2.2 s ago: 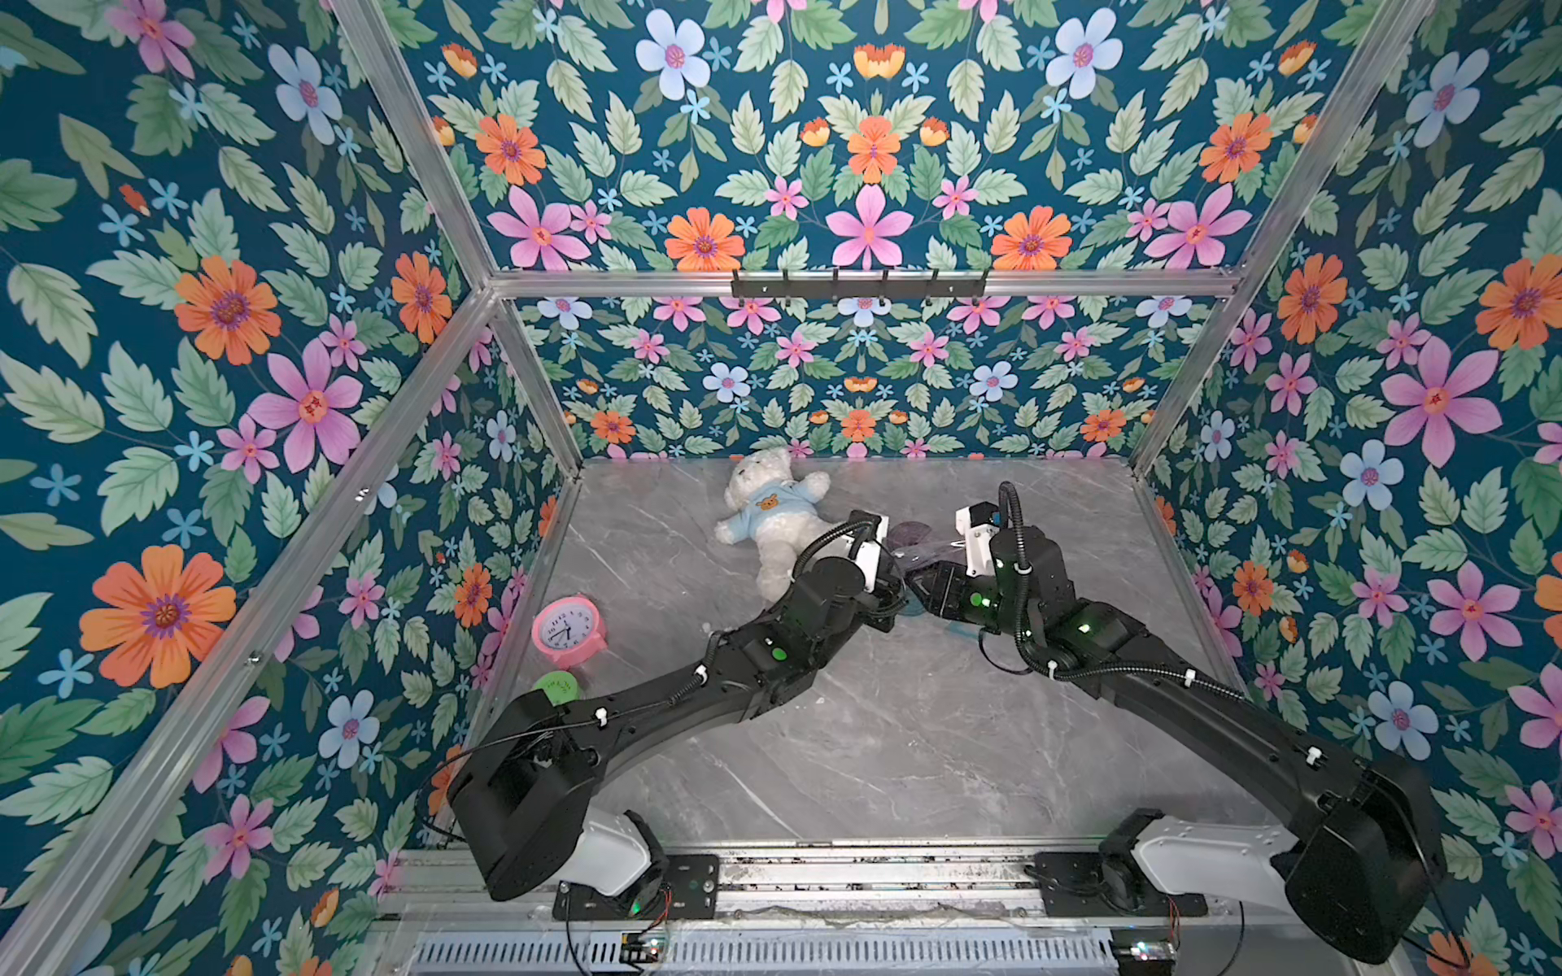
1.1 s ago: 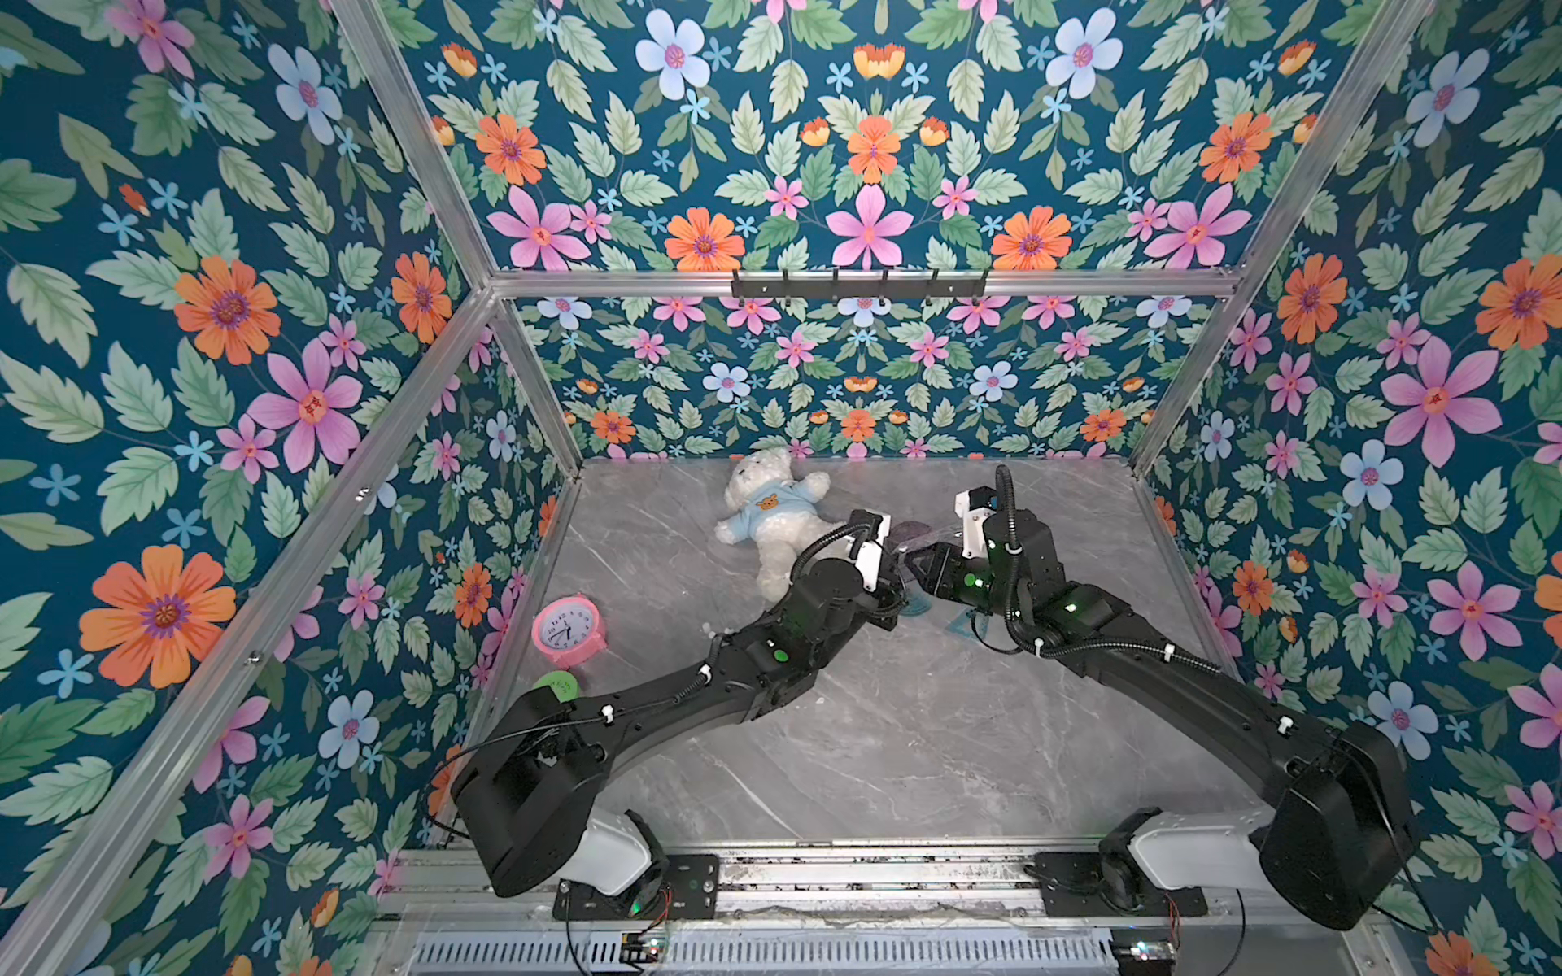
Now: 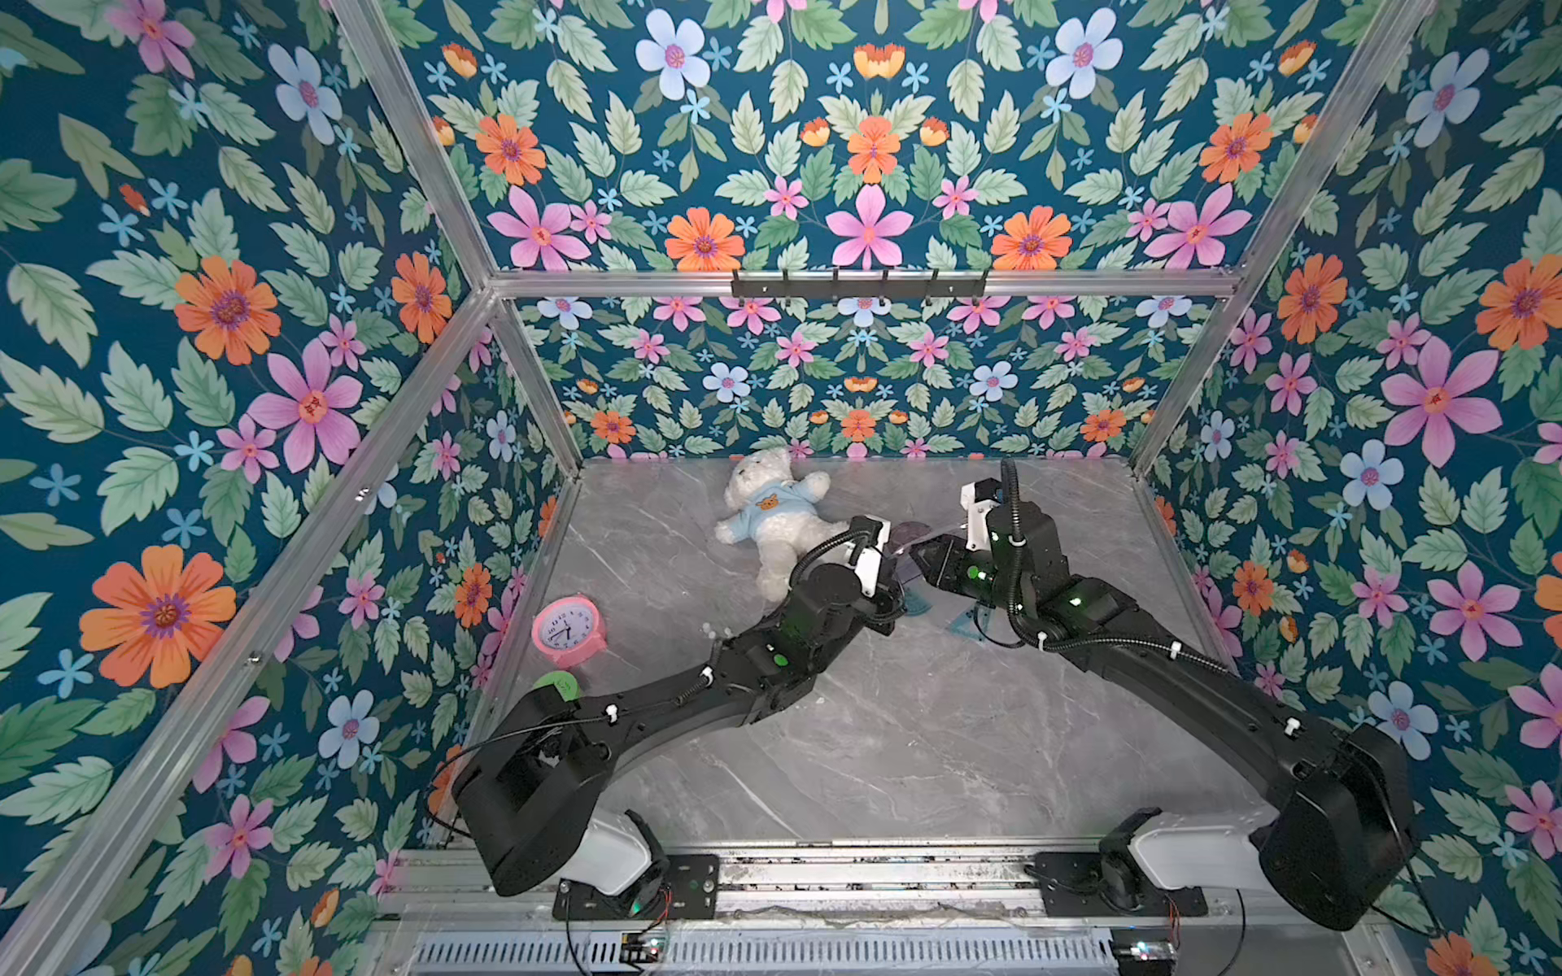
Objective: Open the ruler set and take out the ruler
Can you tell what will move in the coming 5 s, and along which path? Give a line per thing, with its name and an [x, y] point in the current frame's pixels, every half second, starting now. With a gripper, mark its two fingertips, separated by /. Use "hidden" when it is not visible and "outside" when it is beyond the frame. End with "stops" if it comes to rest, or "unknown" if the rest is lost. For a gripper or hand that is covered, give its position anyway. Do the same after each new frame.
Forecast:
clear plastic pouch: [920, 573] [918, 573] [902, 555] [887, 536] [859, 520] [864, 529] [879, 551] [889, 556] [895, 552] stops
clear triangle set square: [920, 573] [918, 573] [920, 567] [922, 560] [942, 622] [976, 676] [1032, 661] [1049, 653] [1056, 653] stops
clear grey protractor: [908, 581] [905, 581] [890, 564] [874, 547] [847, 534] [852, 542] [866, 559] [875, 563] stops
translucent pink straight ruler: [918, 569] [915, 569] [900, 552] [884, 535] [857, 522] [862, 532] [876, 554] [886, 558] [892, 555] stops
robot's left gripper: [893, 562]/[895, 563] [893, 563]/[894, 563] [876, 556]/[877, 556] [851, 545]/[853, 546] [824, 528]/[826, 528] [832, 535]/[833, 536] [846, 545]/[848, 545] [853, 551]/[855, 551] stops
robot's right gripper: [912, 549]/[925, 553] [906, 555]/[916, 558] [914, 553]/[915, 553] [927, 565]/[928, 565] [953, 633]/[954, 634] [984, 687]/[985, 688] [1044, 662]/[1044, 663] [1057, 652]/[1058, 653] [1068, 655]/[1069, 656] [1069, 652]/[1069, 654] [1073, 658]/[1076, 669]

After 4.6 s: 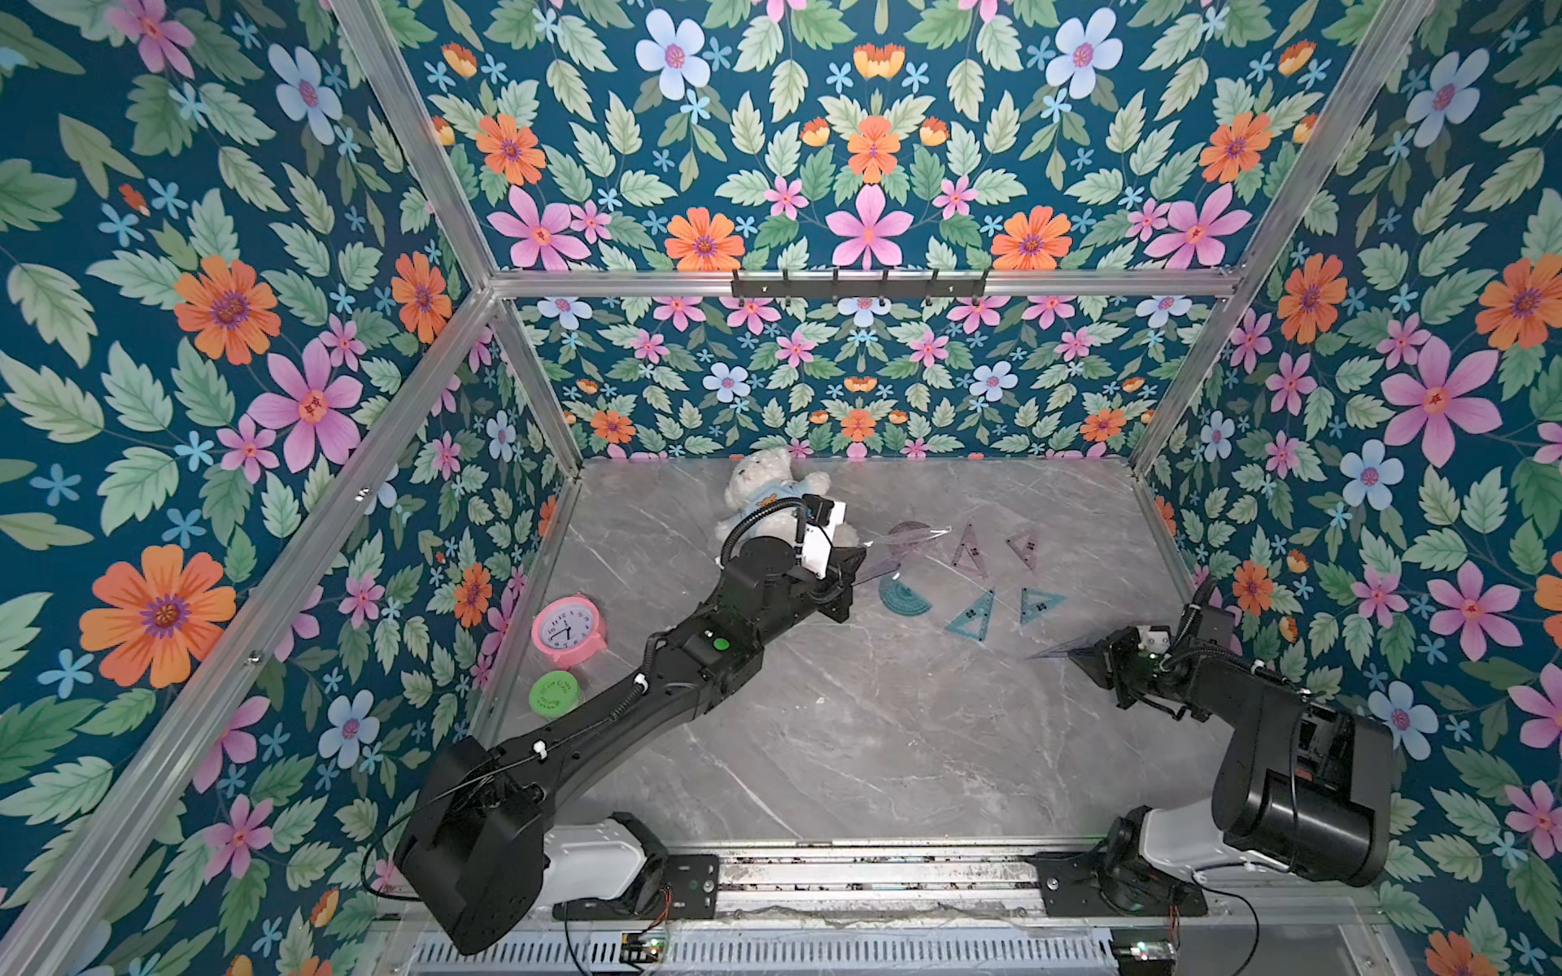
clear plastic pouch: [898, 549] [898, 547] [894, 547] [909, 575] [922, 598] stops
clear grey protractor: [883, 556] [883, 554] [880, 554] [897, 581] [910, 603] stops
translucent pink straight ruler: [896, 551] [896, 549] [891, 549] [907, 575] [920, 595] stops
robot's left gripper: [863, 552]/[865, 553] [864, 549]/[865, 549] [855, 546]/[857, 547] [873, 605]/[875, 606] [891, 601]/[892, 602] [890, 597]/[892, 598] [891, 590]/[892, 591] stops
robot's right gripper: [1070, 652]/[1070, 655] [1077, 661]/[1082, 675] [1064, 651]/[1075, 665] [971, 632]/[980, 640] [921, 594]/[926, 600] [912, 591]/[918, 596] [912, 612]/[919, 617] [905, 599]/[911, 605] stops

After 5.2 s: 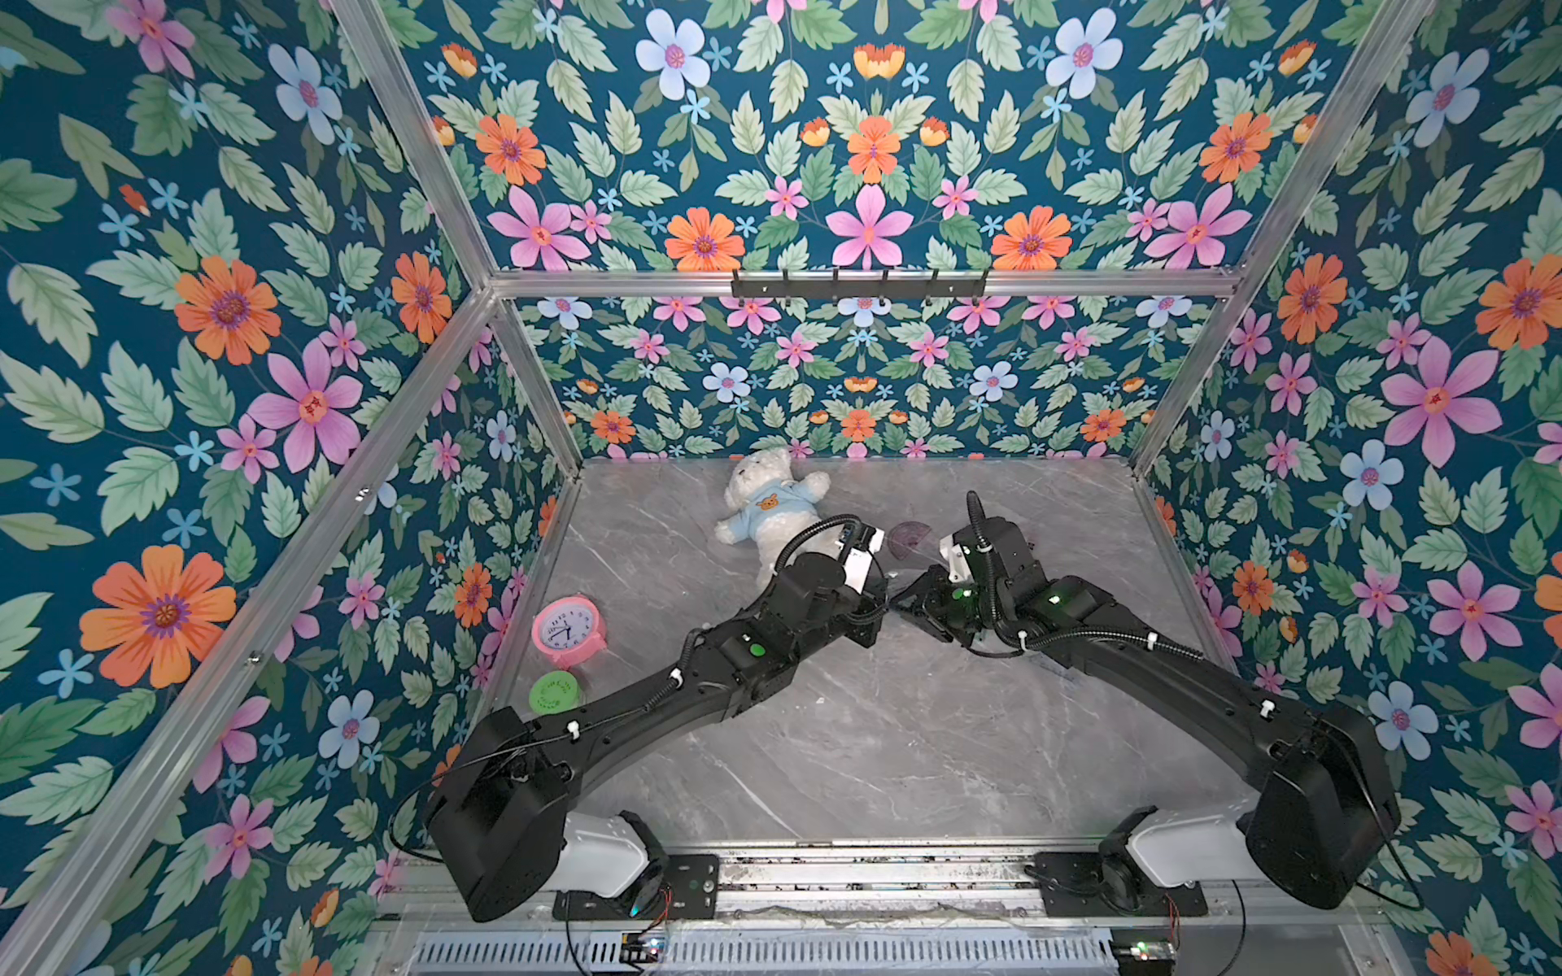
clear plastic pouch: [920, 590] [917, 589] [915, 588] [915, 588] [914, 588] [897, 568] [865, 542] [843, 519] [832, 498] stops
clear grey protractor: [908, 595] [906, 594] [904, 593] [903, 593] [902, 593] [895, 587] [892, 588] [892, 616] [889, 650] [887, 664] [897, 679]
translucent pink straight ruler: [918, 588] [914, 586] [913, 586] [913, 586] [911, 586] [894, 568] [864, 548] [843, 527] [832, 508] stops
robot's left gripper: [886, 584]/[888, 585] [878, 582]/[879, 583] [879, 582]/[881, 583] [880, 582]/[881, 583] [883, 584]/[884, 585] [858, 576]/[859, 577] [837, 566]/[839, 566] [810, 523]/[812, 523] stops
robot's right gripper: [890, 603]/[901, 613] [907, 585]/[918, 594] [890, 595]/[902, 604] [881, 600]/[890, 608] [883, 602]/[884, 603] [892, 598]/[892, 598] [905, 591]/[905, 591] [924, 641]/[925, 641] [906, 652]/[906, 653] [903, 670]/[903, 670] [913, 686]/[913, 687]

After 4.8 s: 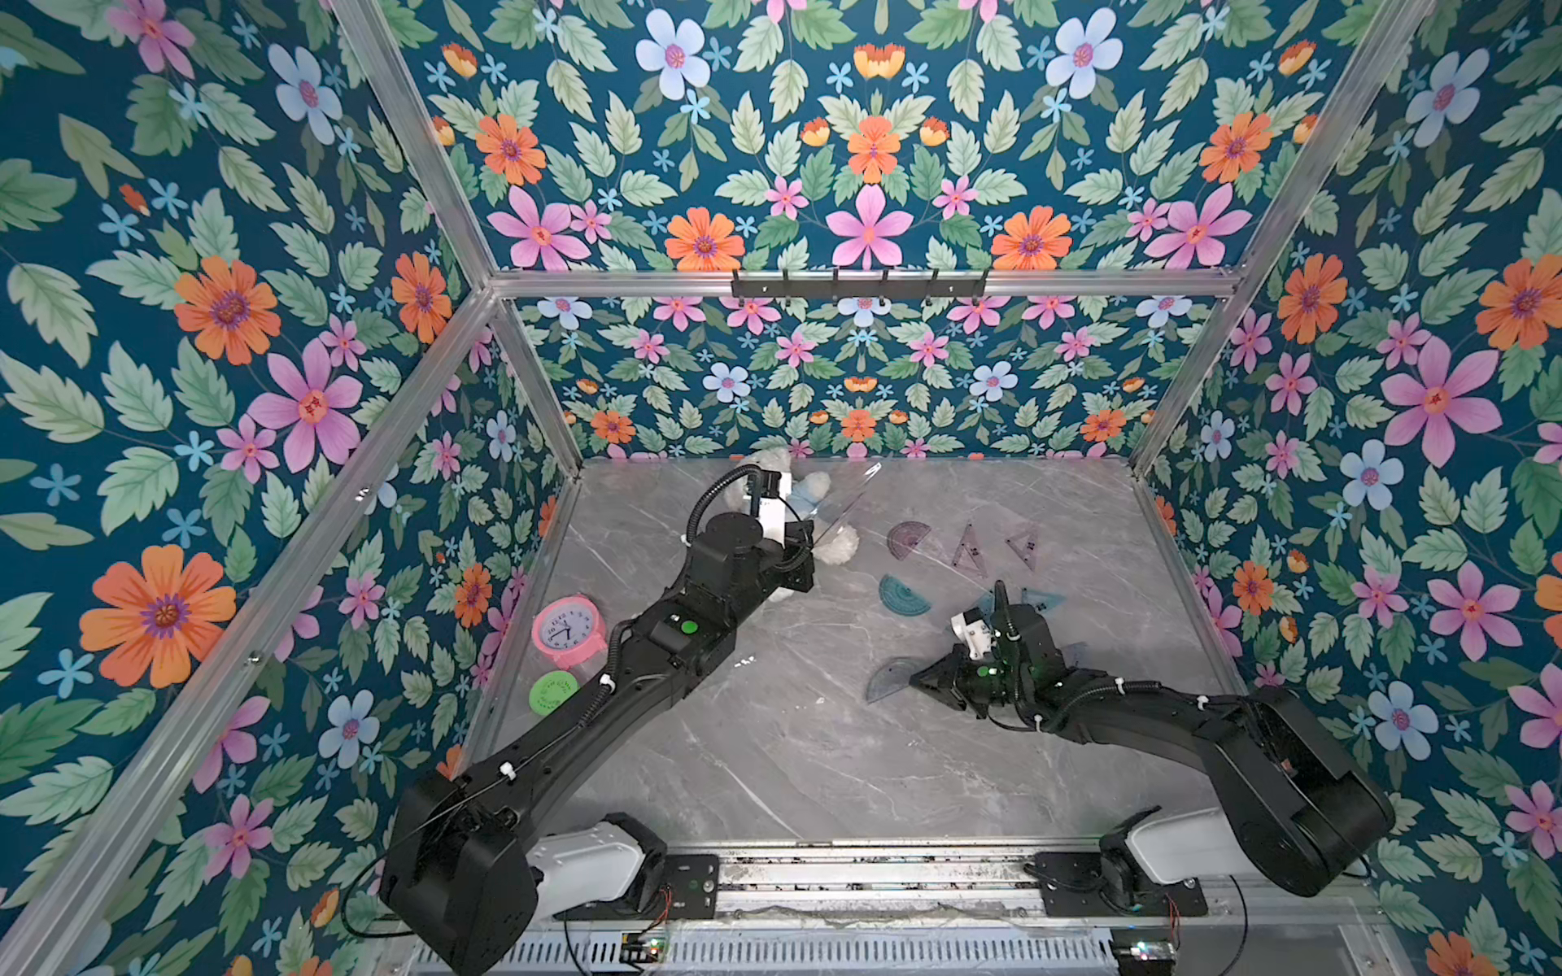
clear plastic pouch: [840, 503] [842, 503] [847, 505] [861, 514] [884, 529] [914, 547] [919, 549] [920, 550] [920, 553] [918, 556] [925, 569]
translucent pink straight ruler: [840, 510] [842, 510] [847, 512] [861, 521] [884, 536] [912, 552] [916, 554] [918, 555] [917, 558] [915, 561] [922, 572]
robot's left gripper: [811, 525]/[813, 525] [815, 523]/[817, 524] [819, 523]/[821, 524] [835, 531]/[836, 531] [850, 540]/[851, 541] [878, 557]/[879, 558] [881, 559]/[882, 560] [885, 561]/[887, 561] [891, 562]/[892, 563] [890, 563]/[891, 564] [906, 578]/[907, 579]
robot's right gripper: [911, 682]/[911, 682] [919, 684]/[920, 684] [921, 681]/[922, 682] [927, 669]/[936, 678] [948, 637]/[954, 642] [902, 575]/[903, 576] [904, 567]/[905, 567] [899, 567]/[899, 567] [897, 569]/[897, 569] [900, 574]/[911, 581] [905, 569]/[915, 576]

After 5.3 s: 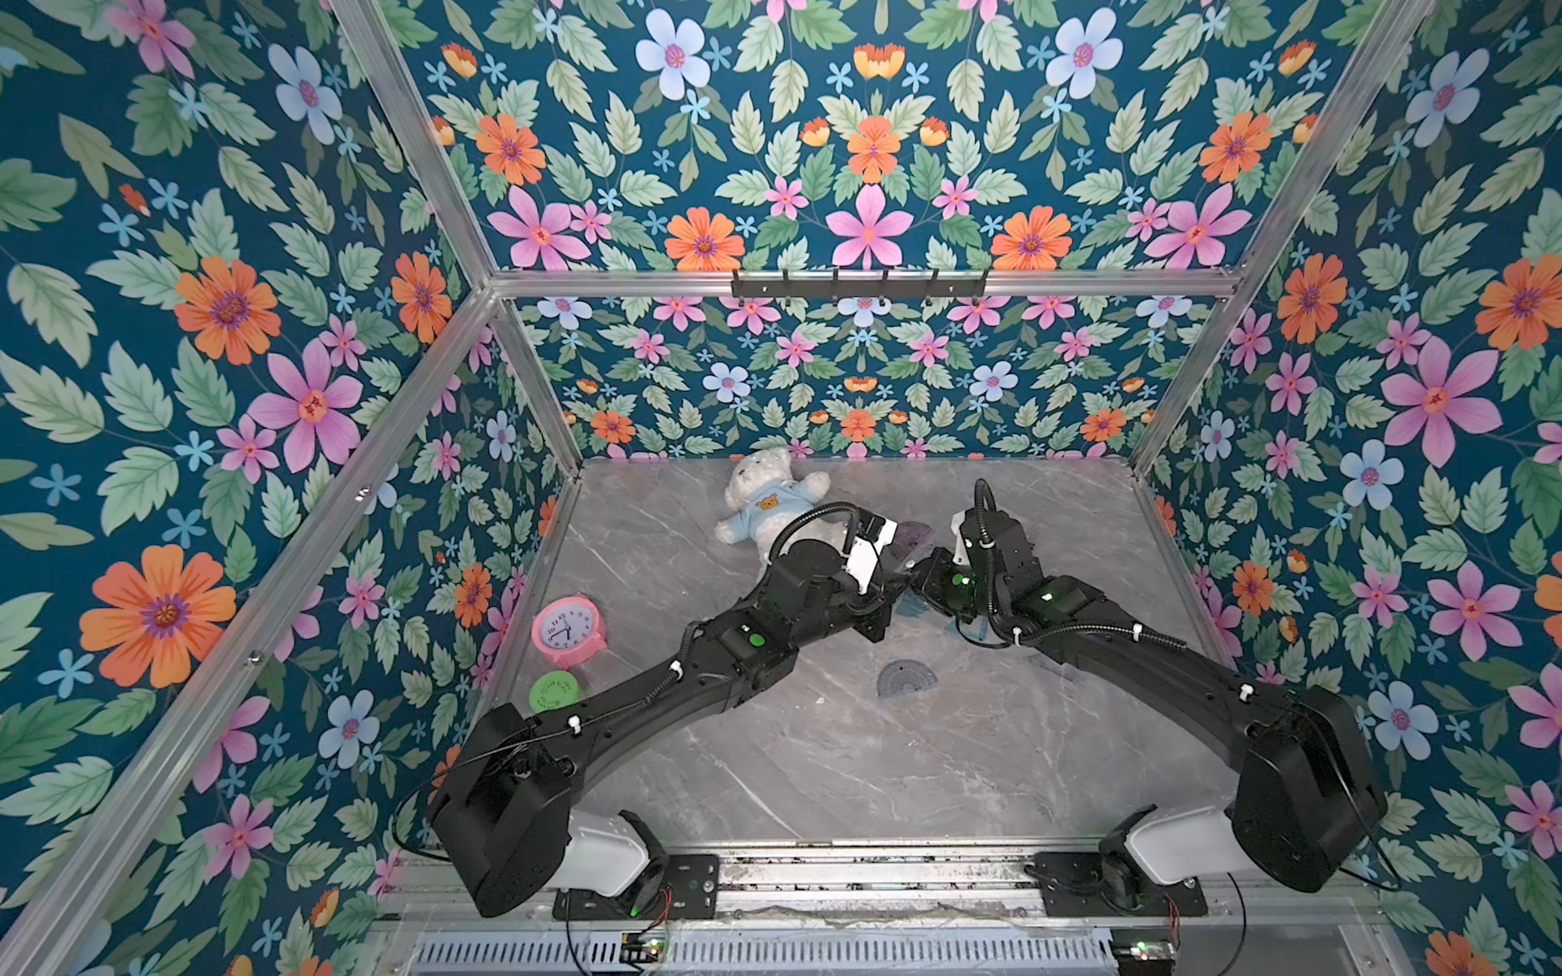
clear plastic pouch: [928, 576] [928, 581] [882, 595] [836, 608] [791, 622] [754, 637] [731, 648] stops
translucent pink straight ruler: [925, 578] [925, 583] [942, 634] [959, 684] [976, 734] [972, 722] [969, 713] [971, 707] stops
robot's left gripper: [909, 581]/[910, 582] [908, 584]/[909, 585] [888, 572]/[890, 573] [853, 543]/[854, 543] [782, 609]/[783, 609] [726, 642]/[727, 641] [709, 642]/[710, 642] [703, 651]/[703, 650] [700, 644]/[701, 643] [686, 638]/[699, 627] [663, 645]/[697, 619]
robot's right gripper: [903, 574]/[911, 579] [907, 572]/[908, 572] [924, 573]/[925, 574] [972, 610]/[973, 611] [983, 704]/[984, 705] [975, 696]/[976, 697] [981, 695]/[981, 696] [978, 695]/[978, 696] [975, 693]/[976, 694] [977, 668]/[987, 682] [999, 666]/[1015, 683]

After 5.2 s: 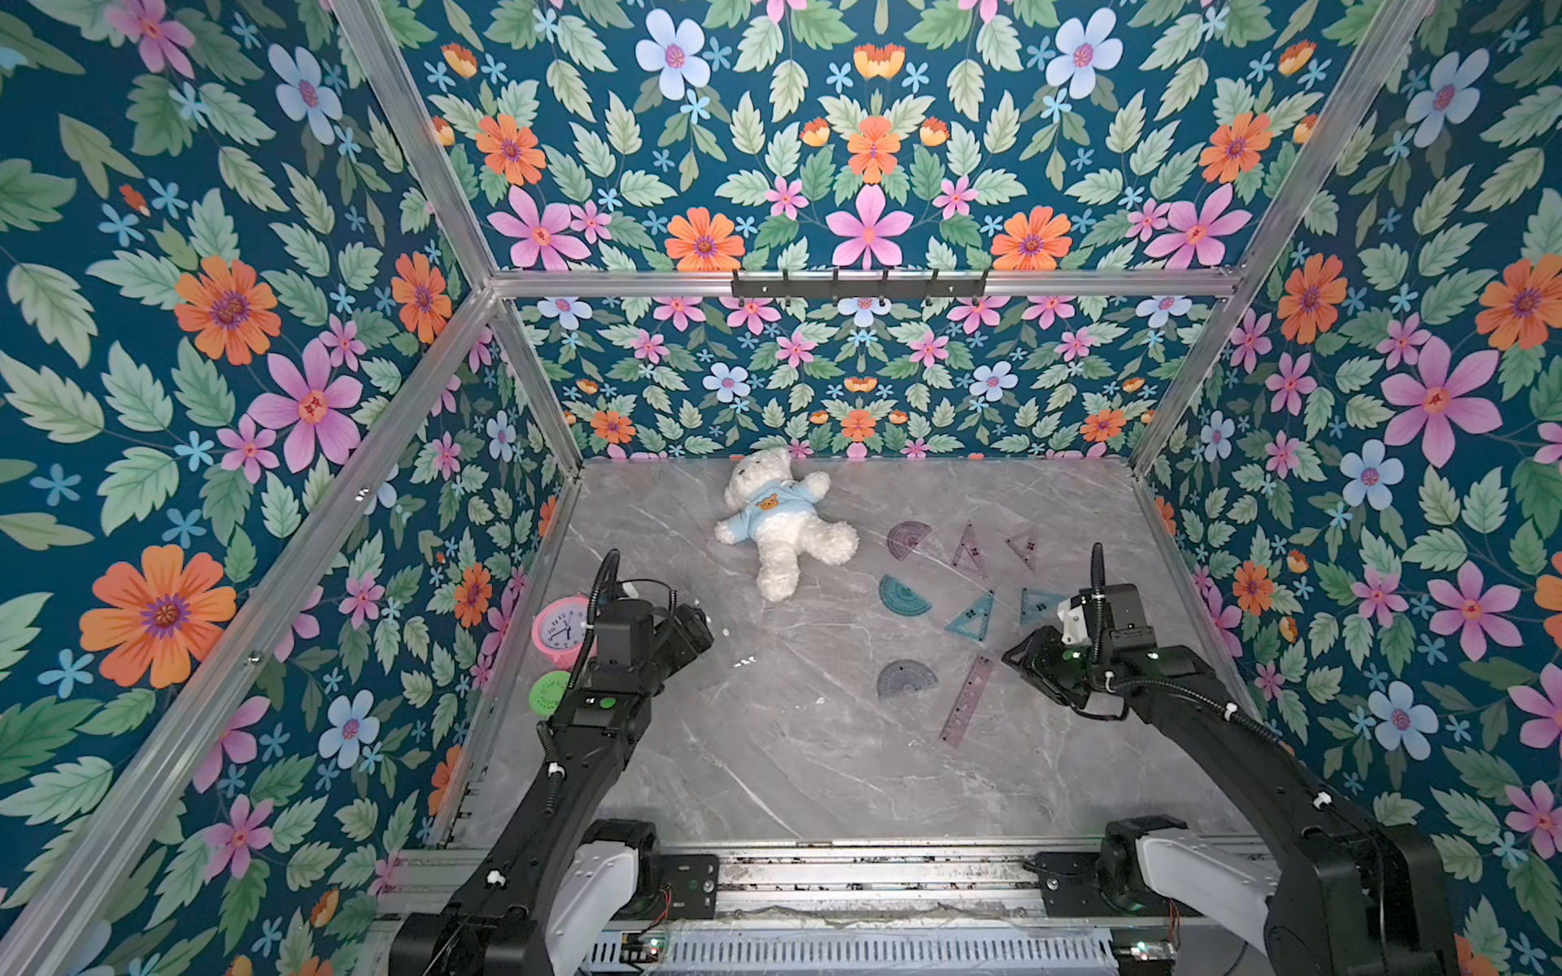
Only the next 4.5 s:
robot's left gripper: [657, 645]/[702, 615] [635, 638]/[685, 606] [680, 656]/[719, 630] [689, 676]/[726, 646] [694, 668]/[727, 638] [697, 664]/[729, 635] [687, 638]/[724, 606] [678, 622]/[717, 590] [660, 568]/[713, 549] [669, 561]/[728, 568]
robot's right gripper: [1003, 659]/[1020, 675] [1004, 662]/[1022, 678] [993, 652]/[1008, 666] [880, 627]/[898, 637] [791, 640]/[812, 655] [768, 636]/[774, 642] [769, 641]/[769, 642] [756, 636]/[776, 648] [804, 623]/[843, 626] [960, 626]/[1008, 611]

